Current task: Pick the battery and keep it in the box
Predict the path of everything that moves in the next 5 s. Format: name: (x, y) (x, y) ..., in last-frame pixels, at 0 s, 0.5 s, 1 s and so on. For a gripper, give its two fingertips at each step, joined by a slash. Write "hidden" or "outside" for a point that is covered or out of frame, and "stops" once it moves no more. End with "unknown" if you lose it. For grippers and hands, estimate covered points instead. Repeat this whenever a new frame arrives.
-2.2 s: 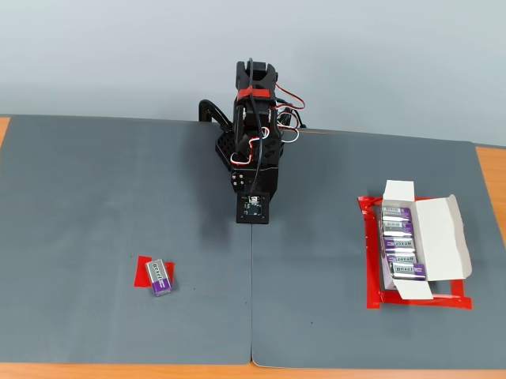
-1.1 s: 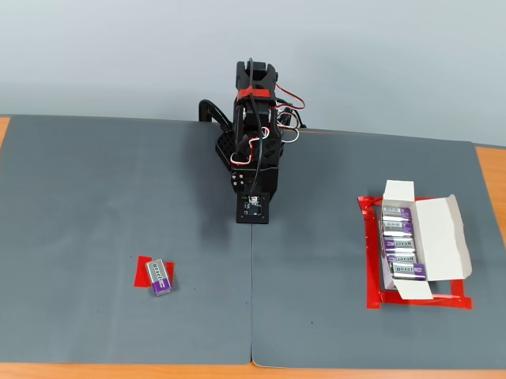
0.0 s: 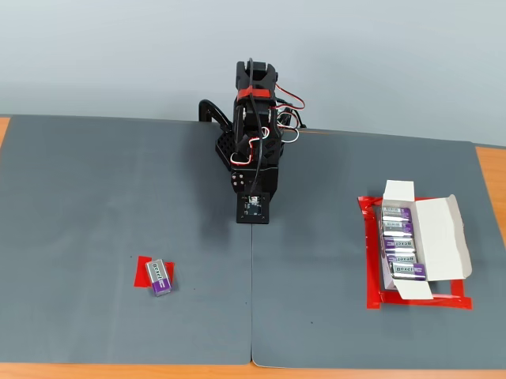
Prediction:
gripper: (251, 222)/(251, 222) (251, 222)/(251, 222) (250, 231)/(250, 231) (212, 230)/(212, 230) (164, 246)/(164, 246) (159, 259)/(159, 259) (158, 267)/(137, 266) (162, 275)/(139, 276) (170, 273)/(147, 275) (172, 272)/(141, 276) (175, 272)/(144, 276)

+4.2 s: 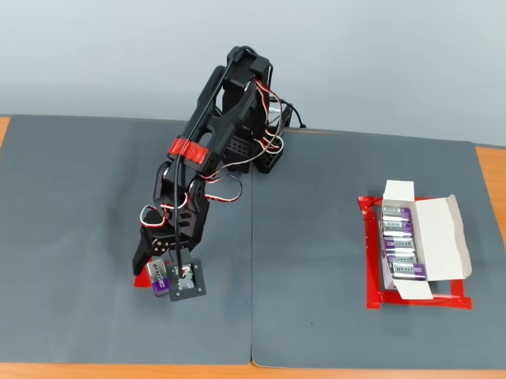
purple and silver 9V battery: (159, 277) (159, 277) (159, 277) (159, 277) (159, 277) (161, 277) (169, 279) hidden hidden hidden (304, 284)
gripper: (170, 273)/(146, 275) (172, 272)/(141, 276) (175, 272)/(145, 276) (175, 272)/(145, 276) (172, 273)/(141, 277) (170, 272)/(147, 275) (168, 271)/(157, 272) (168, 271)/(157, 272) (171, 276)/(159, 276) (211, 281)/(199, 282) (298, 280)/(288, 285)

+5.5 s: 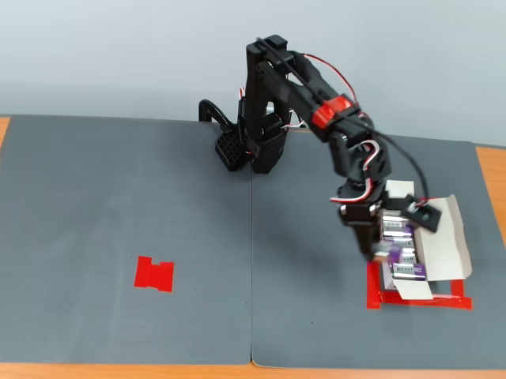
purple and silver 9V battery: (386, 251) (405, 232) (404, 237) (403, 242) stops
gripper: (379, 251)/(374, 258) (397, 232)/(396, 240) (409, 229)/(409, 238) (410, 230)/(410, 243) (413, 232)/(413, 232) (384, 244)/(384, 244) (321, 224)/(321, 224) (266, 216)/(265, 216) (258, 233)/(258, 233) (255, 229)/(255, 229) (254, 222)/(254, 222)

